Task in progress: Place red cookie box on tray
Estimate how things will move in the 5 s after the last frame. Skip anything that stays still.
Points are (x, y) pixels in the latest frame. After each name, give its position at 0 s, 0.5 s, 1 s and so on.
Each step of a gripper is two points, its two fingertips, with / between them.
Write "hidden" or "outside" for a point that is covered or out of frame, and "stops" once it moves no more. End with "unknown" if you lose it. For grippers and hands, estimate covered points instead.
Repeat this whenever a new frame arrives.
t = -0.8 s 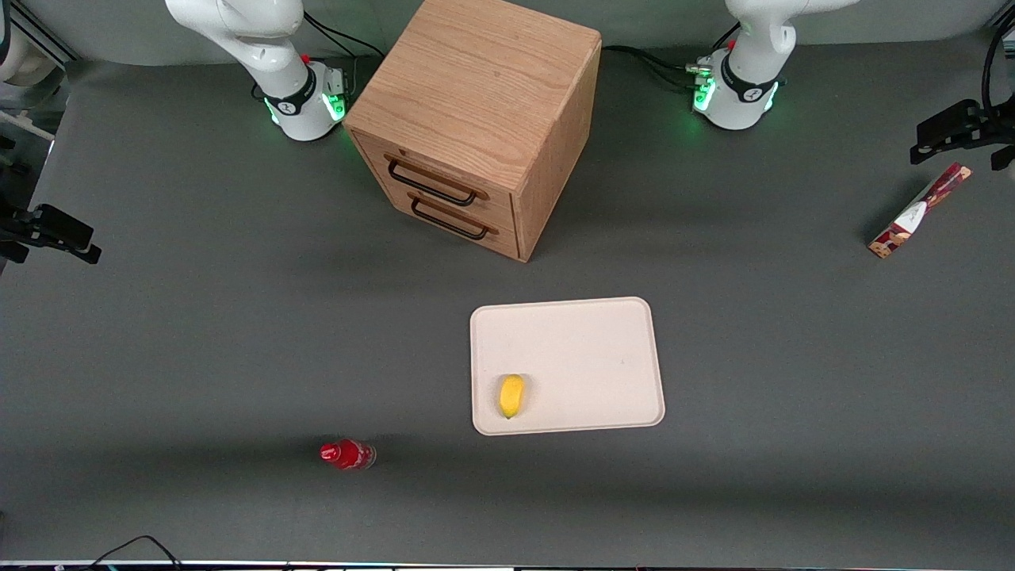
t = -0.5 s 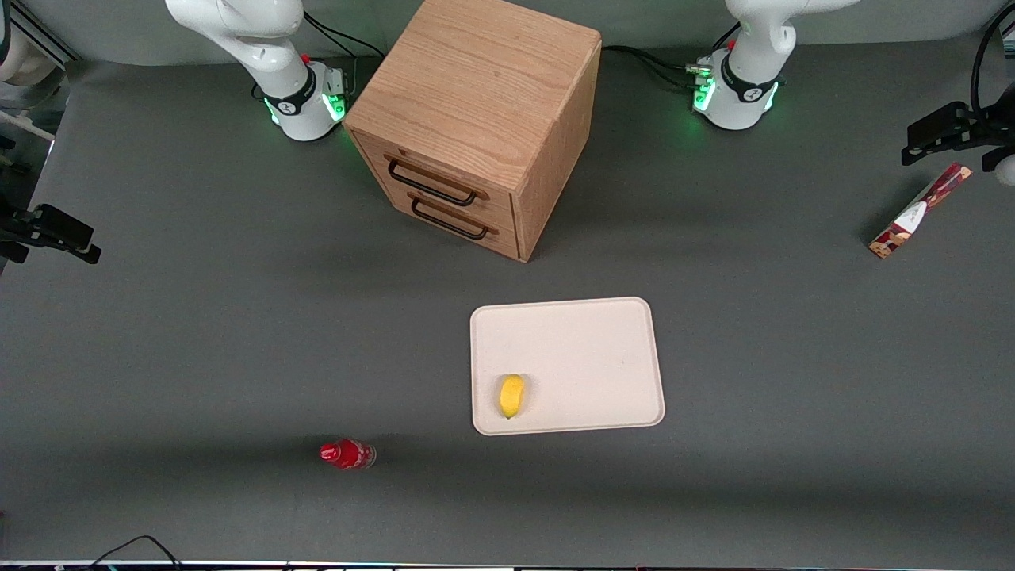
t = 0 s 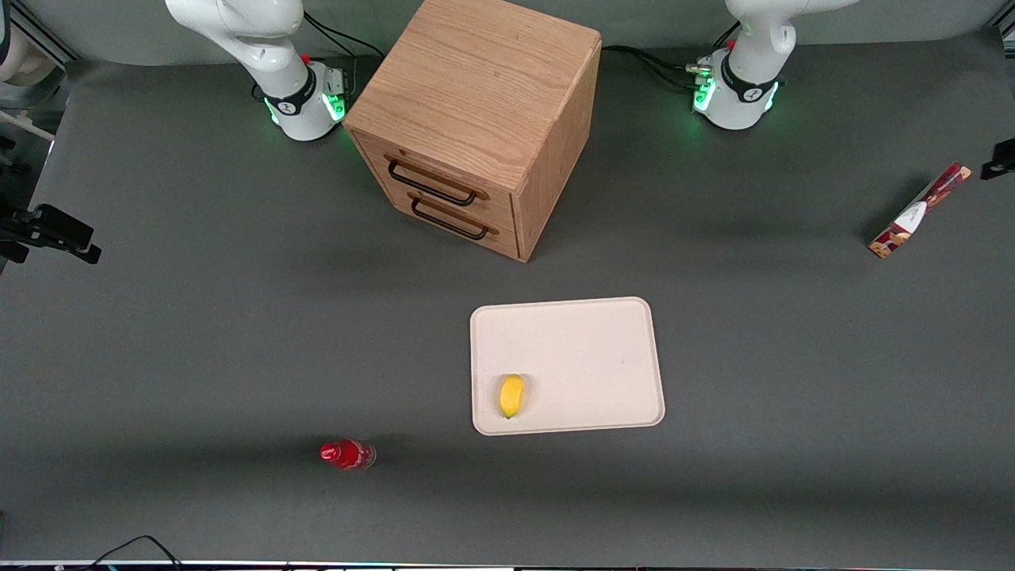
red cookie box: (918, 211) (918, 211) (918, 211) (918, 211) (913, 210) (941, 214) (984, 218) (933, 225) (844, 258) (756, 302) (668, 346)
right gripper: (983, 167)/(982, 178) (986, 178)/(1012, 197) (923, 173)/(958, 206) (908, 180)/(942, 209) (914, 190)/(932, 204) (953, 198)/(963, 206) outside (917, 214)/(923, 224) (849, 248)/(857, 255) (754, 296)/(764, 300) (658, 343)/(672, 344)

